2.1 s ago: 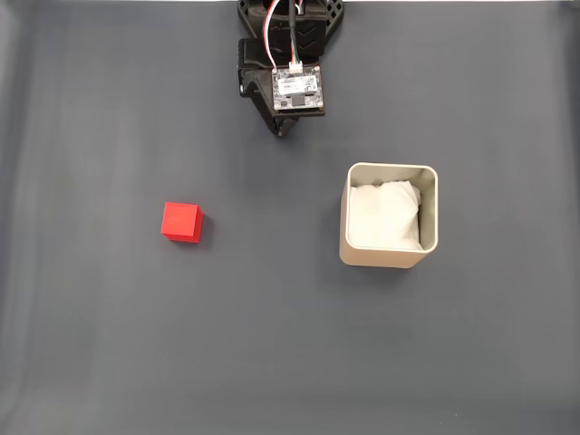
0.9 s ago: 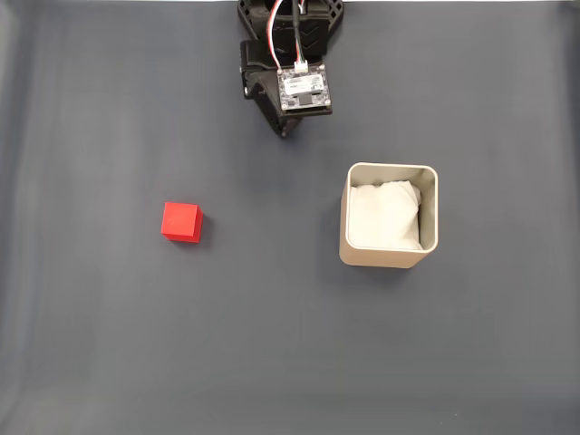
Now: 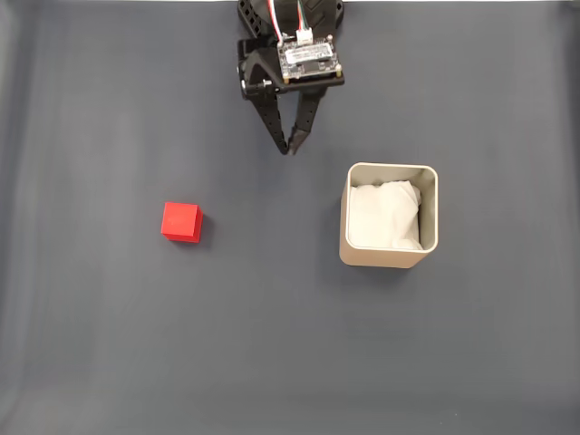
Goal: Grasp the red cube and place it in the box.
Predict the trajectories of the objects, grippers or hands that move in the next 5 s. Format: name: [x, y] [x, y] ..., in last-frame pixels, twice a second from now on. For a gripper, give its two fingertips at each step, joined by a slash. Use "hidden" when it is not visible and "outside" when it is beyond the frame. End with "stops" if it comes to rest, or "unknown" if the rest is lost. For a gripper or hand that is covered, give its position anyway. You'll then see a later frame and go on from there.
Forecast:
black gripper: [285, 153]/[293, 153] [245, 138]/[255, 139] [191, 137]/[213, 142] [150, 145]/[202, 155] [150, 166]/[214, 178] [151, 187]/[225, 201] [156, 204]/[231, 215] [159, 216]/[234, 224] [159, 223]/[235, 230] [161, 227]/[234, 237] [165, 229]/[217, 237]

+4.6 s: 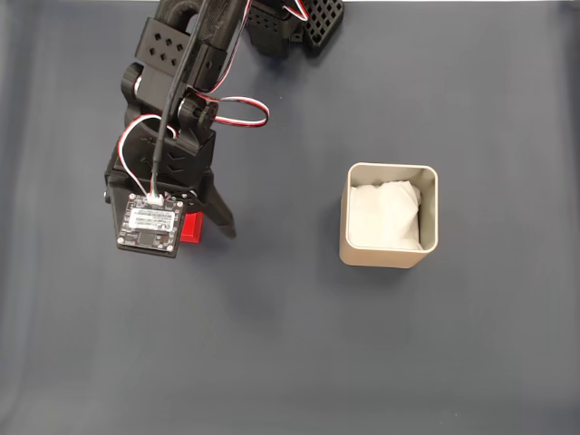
red cube: [182, 222] [184, 224] [203, 213] [248, 183] [304, 163] [357, 154] [368, 185] [379, 209] [399, 206] [397, 211] [392, 221]
black gripper: [160, 227]/[233, 237] [166, 230]/[214, 237] [185, 219]/[221, 223] [227, 189]/[269, 187] [287, 175]/[331, 164] [345, 170]/[386, 149] [358, 203]/[397, 181] [367, 228]/[406, 205] [387, 224]/[426, 199] [385, 220]/[430, 192] [384, 213]/[440, 177]

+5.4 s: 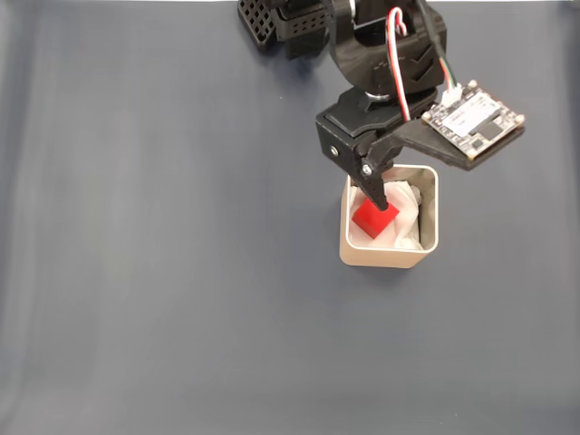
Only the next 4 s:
black gripper: [383, 209]/[450, 164] [369, 208]/[420, 182] [308, 198]/[336, 187] [252, 182]/[259, 183] [258, 160]/[265, 161] [263, 153]/[270, 154] [270, 146]/[277, 147] [278, 140]/[284, 140] [285, 135]/[289, 135]

